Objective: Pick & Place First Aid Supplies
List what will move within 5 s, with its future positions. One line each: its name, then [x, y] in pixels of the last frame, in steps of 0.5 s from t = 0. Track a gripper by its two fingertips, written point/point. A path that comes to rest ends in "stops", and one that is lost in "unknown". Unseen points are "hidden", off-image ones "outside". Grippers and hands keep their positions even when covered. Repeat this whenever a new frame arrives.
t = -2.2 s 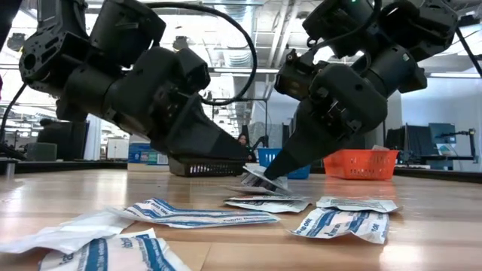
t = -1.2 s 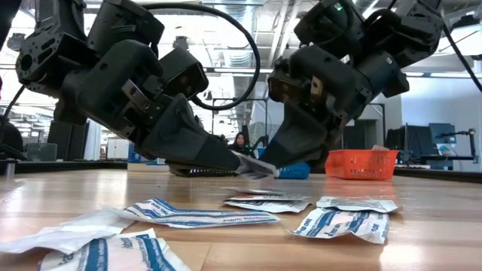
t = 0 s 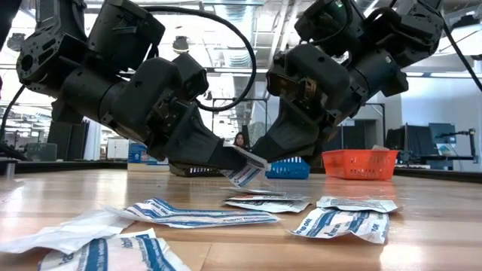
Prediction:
small white wipe packet: [247, 156] [246, 160] [252, 174] [260, 181] [266, 184] [266, 184] [264, 183] [263, 182] [264, 174] [266, 148] [274, 149]
small blue-striped bandage packet: [244, 170] [246, 173] [253, 180] [260, 184] stops
left gripper: [246, 165]/[242, 160] [239, 183]/[236, 179] stops
right gripper: [257, 159]/[251, 152] [254, 162]/[249, 156] [260, 173]/[256, 168] [269, 183]/[266, 178] [272, 186]/[269, 181] [272, 186]/[268, 181] [271, 185]/[267, 181] [270, 185]/[266, 181] [271, 175]/[267, 172] [276, 148]/[272, 144] [285, 146]/[281, 142]

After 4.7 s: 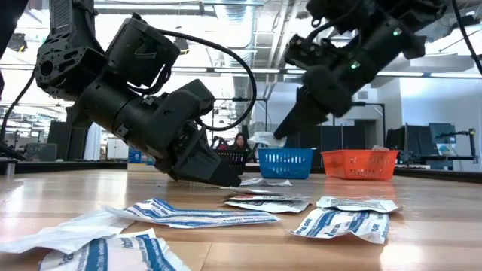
small white wipe packet: [267, 139] [274, 145] [283, 145] [286, 150] [265, 136] [266, 139] [266, 139] [265, 139] [265, 139] [264, 139] [244, 128]
left gripper: [240, 184]/[236, 181] [246, 171]/[244, 165] [259, 150]/[261, 139] [266, 144]/[268, 135] [269, 139]/[265, 136] [268, 142]/[265, 139] [269, 140]/[266, 138] [268, 142]/[265, 139] [268, 142]/[265, 139] [267, 141]/[264, 139] [247, 130]/[244, 128]
right gripper: [278, 139]/[274, 135] [284, 141]/[281, 137] [291, 140]/[287, 135] [293, 143]/[289, 139] [277, 127]/[273, 123] [279, 131]/[274, 123] [276, 135]/[271, 131] [274, 138]/[270, 134] stops

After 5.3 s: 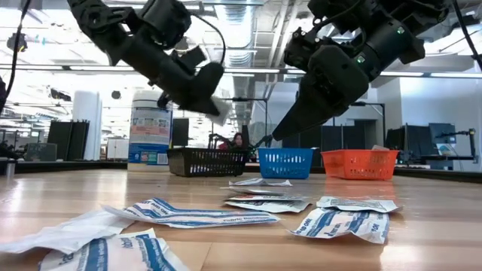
small white wipe packet: [217, 110] [206, 142] hidden hidden hidden hidden hidden hidden hidden hidden hidden
small blue-striped bandage packet: [261, 183] [261, 183] [261, 183] [260, 182] [257, 180] [255, 178] [284, 171] [297, 139] [292, 137] [290, 149] [293, 152]
left gripper: [219, 114]/[216, 112] [217, 127]/[217, 125] [230, 126]/[233, 121] [233, 153]/[235, 147] [237, 173]/[241, 163] [239, 181]/[243, 170] [239, 181]/[243, 170] [239, 181]/[243, 170] [239, 181]/[243, 171] [238, 181]/[243, 173] [237, 181]/[243, 176]
right gripper: [276, 140]/[273, 135] [276, 140]/[273, 135] [279, 142]/[274, 138] [282, 155]/[276, 149] [279, 176]/[274, 171] [276, 184]/[271, 179] [305, 173]/[301, 168] [317, 141]/[313, 137] [309, 137]/[304, 134] [307, 136]/[302, 133] [314, 118]/[309, 114]

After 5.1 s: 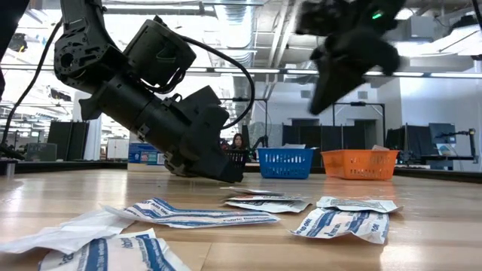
white packet with dark label: [254, 191] [254, 191] [254, 191] [254, 191] [254, 191] [254, 191] [251, 193] [255, 184] [273, 166] [288, 163] [291, 160]
white packet with red print: [267, 198] [267, 198] [267, 198] [267, 198] [267, 198] [267, 198] [271, 199] [274, 198] [284, 199] stops
flat white printed sachet: [357, 204] [357, 204] [346, 202] [349, 201] [349, 199] [349, 199] [349, 199] [351, 199] [359, 199] stops
left gripper: [237, 181]/[242, 177] [236, 181]/[244, 178] [236, 181]/[244, 178] [236, 181]/[244, 178] [236, 181]/[244, 178] [236, 181]/[244, 178] [236, 181]/[244, 178] [236, 181]/[244, 178] [238, 180]/[245, 176] [246, 174]/[253, 167] [252, 168]/[259, 158]
right gripper: [315, 114]/[310, 110] [356, 129]/[350, 123] [365, 202]/[348, 194] [360, 201]/[347, 193] [352, 156]/[345, 151] [287, 158]/[282, 154] [254, 199]/[243, 187] [256, 193]/[251, 185] [277, 176]/[271, 169] [290, 173]/[285, 167] [292, 170]/[287, 165]

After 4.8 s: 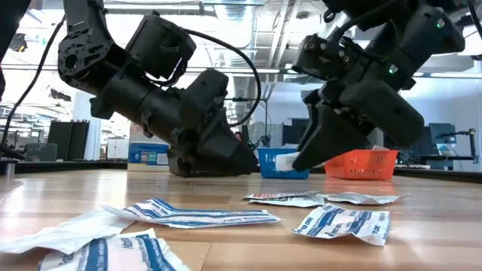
white packet with dark label: [297, 162] [283, 153] [286, 155] [283, 152] [278, 148] [276, 149] [272, 145] [270, 142] [274, 143] [275, 138] [272, 134]
left gripper: [251, 171]/[258, 162] [255, 163]/[260, 155] [258, 158]/[263, 148] [260, 153]/[265, 144] [261, 149]/[266, 141] [261, 149]/[264, 144] [256, 148]/[258, 144] stops
right gripper: [298, 171]/[293, 166] [283, 162]/[278, 157] [285, 165]/[280, 160] [280, 161]/[275, 155] [275, 158]/[270, 152] [284, 168]/[278, 162] [289, 162]/[280, 152] [288, 154]/[278, 143] [269, 139]/[263, 132] [267, 146]/[262, 140] [270, 150]/[264, 145]

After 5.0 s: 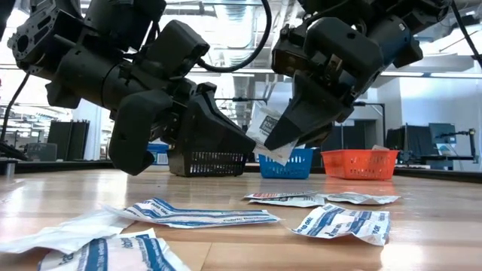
white packet with dark label: [272, 134] [275, 138] [277, 140] [267, 122] [227, 85] hidden hidden hidden hidden hidden hidden
left gripper: [254, 147]/[255, 143] [257, 148]/[258, 144] [258, 149]/[260, 145] [250, 132]/[252, 129] [218, 91]/[217, 89] [206, 116]/[208, 112] [198, 124]/[202, 118] [197, 111]/[200, 100] stops
right gripper: [270, 150]/[264, 145] [269, 153]/[264, 148] [270, 156]/[265, 151] [278, 163]/[272, 156] [284, 168]/[277, 162] [284, 168]/[278, 162] [285, 168]/[279, 163] [287, 171]/[280, 166] [288, 182]/[281, 177] [289, 193]/[282, 188] [288, 193]/[281, 189]

